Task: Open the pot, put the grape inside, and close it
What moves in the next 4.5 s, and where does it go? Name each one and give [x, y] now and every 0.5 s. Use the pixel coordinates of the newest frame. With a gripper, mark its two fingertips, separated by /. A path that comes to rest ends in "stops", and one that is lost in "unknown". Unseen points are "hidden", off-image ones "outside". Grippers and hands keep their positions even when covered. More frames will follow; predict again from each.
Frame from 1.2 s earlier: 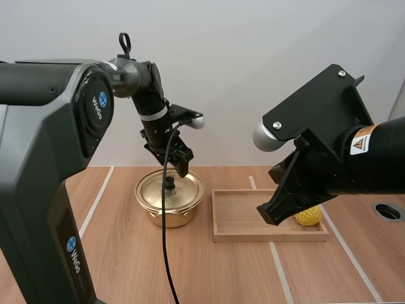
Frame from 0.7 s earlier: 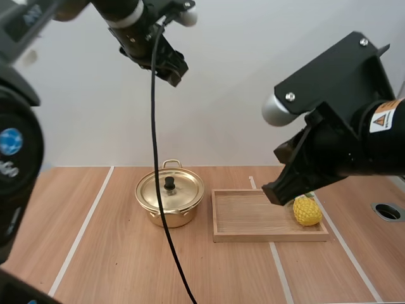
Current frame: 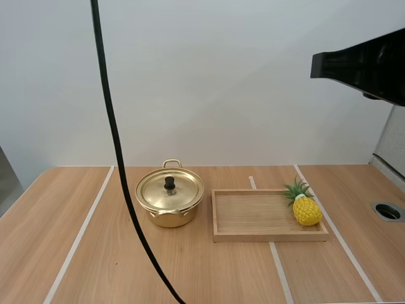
robot's left gripper: outside outside [48, 7]/[48, 7] [91, 99]/[91, 99] [104, 139]/[104, 139] [117, 187]/[117, 187] [122, 210]/[122, 210] [123, 217]/[123, 217] stops
robot's right gripper: [355, 72]/[355, 72] [394, 66]/[394, 66] outside [378, 94]/[378, 94] [328, 150]/[328, 150] [310, 205]/[310, 205] [298, 223]/[298, 223] [292, 226]/[292, 226] stops

